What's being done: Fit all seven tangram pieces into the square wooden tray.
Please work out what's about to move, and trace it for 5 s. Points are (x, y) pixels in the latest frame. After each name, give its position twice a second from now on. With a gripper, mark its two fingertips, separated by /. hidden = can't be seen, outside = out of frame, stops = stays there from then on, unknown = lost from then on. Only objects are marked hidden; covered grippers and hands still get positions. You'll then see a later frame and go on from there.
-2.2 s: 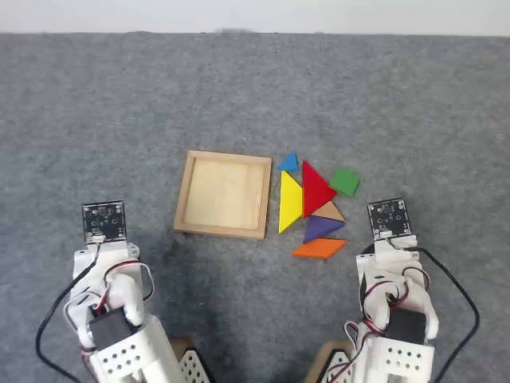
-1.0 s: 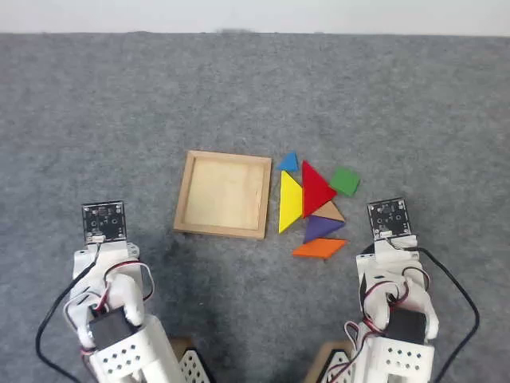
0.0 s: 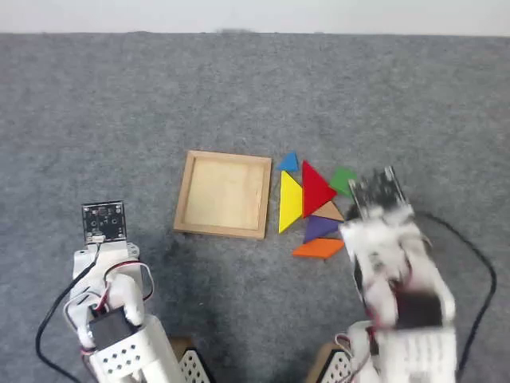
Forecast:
large red triangle: (316, 190) (316, 190) (316, 190) (317, 192) (321, 196) (327, 198) (337, 195) (343, 201) (349, 195) (331, 186) (283, 180)
small tan triangle: (329, 212) (329, 212) hidden hidden hidden hidden (344, 222) (350, 228) (353, 231) hidden (355, 235)
green square: (345, 181) hidden hidden hidden hidden hidden hidden hidden hidden hidden (359, 182)
right gripper: (356, 212)/(366, 209) (305, 184)/(322, 174) (301, 192)/(325, 178) (303, 194)/(328, 180) (309, 196)/(332, 183) (315, 197)/(338, 184) (324, 196)/(346, 184) (329, 201)/(350, 187) (337, 195)/(355, 183) (320, 183)/(337, 169) (270, 178)/(287, 164)

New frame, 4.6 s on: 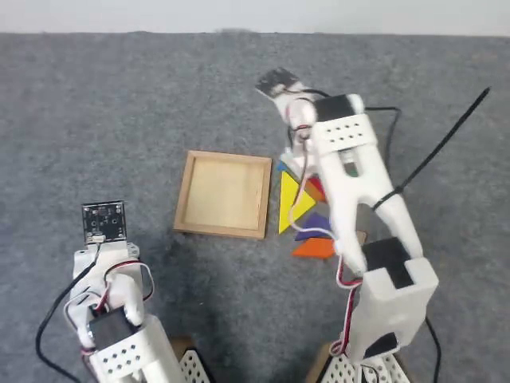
large red triangle: (317, 178) (271, 181) (237, 182) (237, 180) (237, 180) (237, 180) (237, 180) (237, 180) (242, 188) (259, 188) (241, 183)
large yellow triangle: (292, 202) (292, 202) (292, 202) (292, 202) (292, 202) (292, 202) (292, 202) (291, 205) (301, 205) (317, 202) hidden
purple triangle: (317, 227) (317, 227) (317, 227) (317, 227) (317, 227) (317, 227) hidden hidden (317, 227) (328, 229) (329, 229)
square wooden tray: (224, 194) (224, 194) (224, 194) (224, 194) (224, 194) (224, 194) (224, 194) (224, 195) (233, 206) (252, 206) (244, 204)
right gripper: (305, 175)/(323, 161) (257, 180)/(274, 165) (223, 172)/(240, 155) (233, 139)/(252, 122) (248, 138)/(270, 123) (259, 156)/(283, 142) (266, 195)/(292, 180) (257, 209)/(286, 193) (272, 207)/(299, 194) (292, 204)/(317, 194) (284, 202)/(306, 192)

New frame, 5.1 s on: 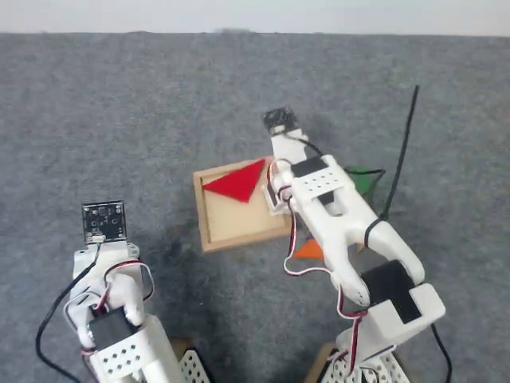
large red triangle: (237, 182) (237, 202) stops
large yellow triangle: hidden hidden hidden (317, 203) (315, 204) (317, 195) (310, 209) (307, 215) (312, 213) (313, 208) (320, 207)
square wooden tray: (242, 203) (241, 219) stops
right gripper: (282, 202)/(304, 191) (277, 219)/(299, 207) (282, 195)/(307, 185) (304, 202)/(328, 191) (305, 209)/(327, 197) (305, 196)/(325, 186) (303, 203)/(325, 192) (296, 216)/(319, 203) (301, 214)/(324, 203) (305, 206)/(329, 195) (309, 201)/(334, 192)

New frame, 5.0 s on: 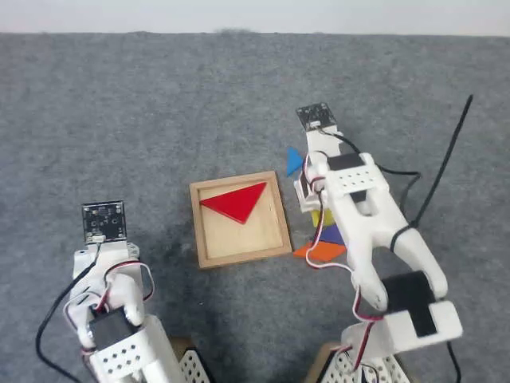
large yellow triangle: (320, 207) (316, 217) (316, 216) (315, 216) (315, 215) (302, 202) (263, 192) (233, 197) (220, 204) (212, 205) (207, 206)
right gripper: (309, 201)/(334, 192) (311, 214)/(333, 205) (310, 217)/(331, 208) (308, 220)/(329, 211) (308, 223)/(327, 214) (295, 210)/(314, 201) (257, 201)/(275, 189) (231, 208)/(248, 194) (225, 214)/(242, 199) (227, 211)/(245, 195) (223, 205)/(242, 189)

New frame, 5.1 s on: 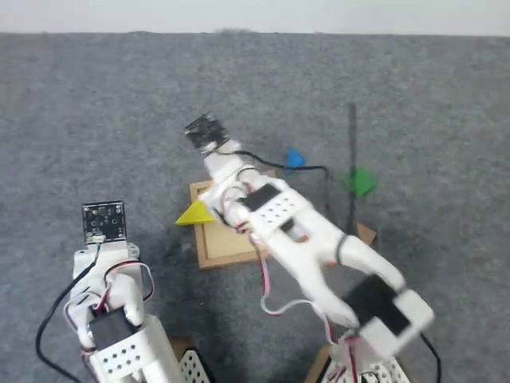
large yellow triangle: (207, 206) (207, 206) hidden hidden hidden (215, 223) stops
right gripper: (221, 203)/(239, 188) (203, 217)/(219, 201) (197, 224)/(212, 209) (203, 225)/(215, 211) (219, 215)/(231, 204) (230, 210)/(240, 201) (230, 207)/(239, 199) (233, 199)/(242, 191) (244, 190)/(253, 184) (260, 190)/(270, 184) (283, 204)/(294, 197)

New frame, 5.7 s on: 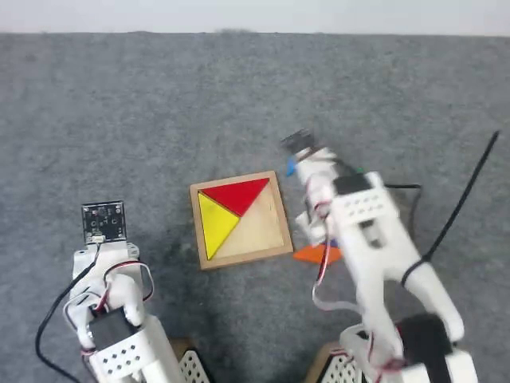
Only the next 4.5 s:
large red triangle: (237, 195) (237, 195) (237, 195) (237, 195) (238, 194) (244, 193) (250, 191) stops
large yellow triangle: (215, 223) (215, 223) (215, 223) (215, 223) (217, 223) (224, 221) (231, 219) stops
orange parallelogram: (320, 254) hidden (322, 256) (322, 249) (313, 218) (301, 210) (290, 203) (285, 200) stops
square wooden tray: (241, 219) (241, 219) (241, 219) (241, 219) (242, 219) (249, 217) (255, 215) stops
right gripper: (316, 224)/(328, 215) (309, 256)/(326, 239) (314, 261)/(331, 244) (314, 253)/(329, 239) (302, 221)/(318, 209) (284, 208)/(303, 198) (265, 195)/(287, 186) (262, 191)/(285, 183) (271, 192)/(291, 185) (279, 194)/(296, 188)

